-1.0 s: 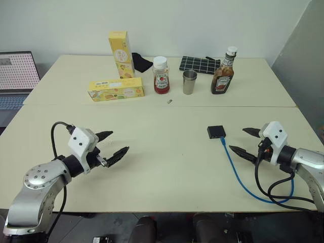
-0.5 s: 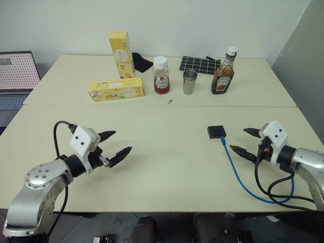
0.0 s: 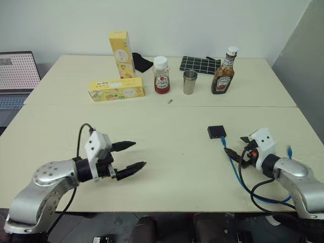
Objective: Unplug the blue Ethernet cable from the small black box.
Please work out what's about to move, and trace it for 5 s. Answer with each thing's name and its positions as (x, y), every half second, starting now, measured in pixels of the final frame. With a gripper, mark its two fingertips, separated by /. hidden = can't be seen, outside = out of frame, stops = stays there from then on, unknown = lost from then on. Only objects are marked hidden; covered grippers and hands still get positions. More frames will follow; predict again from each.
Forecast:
small black box: (217, 132) (217, 132) (216, 132) (187, 137) (157, 142) (156, 143) (155, 145) (158, 148) (161, 153) (162, 154) (161, 156)
blue Ethernet cable: (261, 176) (261, 176) (263, 175) (249, 164) (234, 153) (233, 153) (232, 153) (235, 155) (238, 157) stops
left gripper: (136, 143)/(146, 162) (149, 144)/(156, 168) (147, 146)/(154, 168) (148, 145)/(156, 163) (149, 145)/(157, 158) (154, 142)/(159, 151) (157, 143)/(158, 147) (159, 147)/(161, 151) (162, 153)/(163, 157) (162, 154)/(164, 158) (161, 156)/(163, 160)
right gripper: (240, 138)/(224, 148) (229, 138)/(214, 144) (226, 138)/(222, 139) (197, 134)/(196, 138) (169, 131)/(170, 136) (167, 132)/(168, 137) (166, 133)/(167, 138) (175, 135)/(178, 151) (173, 140)/(173, 154) (171, 144)/(171, 154) (171, 149)/(170, 154)

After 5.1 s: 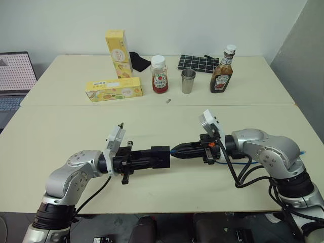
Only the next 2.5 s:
small black box: (160, 157) (155, 155) (148, 150) (138, 141) (125, 133) (115, 127)
blue Ethernet cable: (238, 158) (241, 155) (245, 151) (249, 148) stops
left gripper: (161, 157)/(163, 160) (155, 154)/(157, 157) (148, 149)/(150, 152) (139, 140)/(142, 142) (122, 133)/(131, 136) (107, 129)/(123, 133)
right gripper: (171, 150)/(170, 154) (179, 139)/(176, 145) (189, 125)/(182, 132) (193, 116)/(185, 129) (179, 124)/(173, 139) (168, 131)/(163, 149)

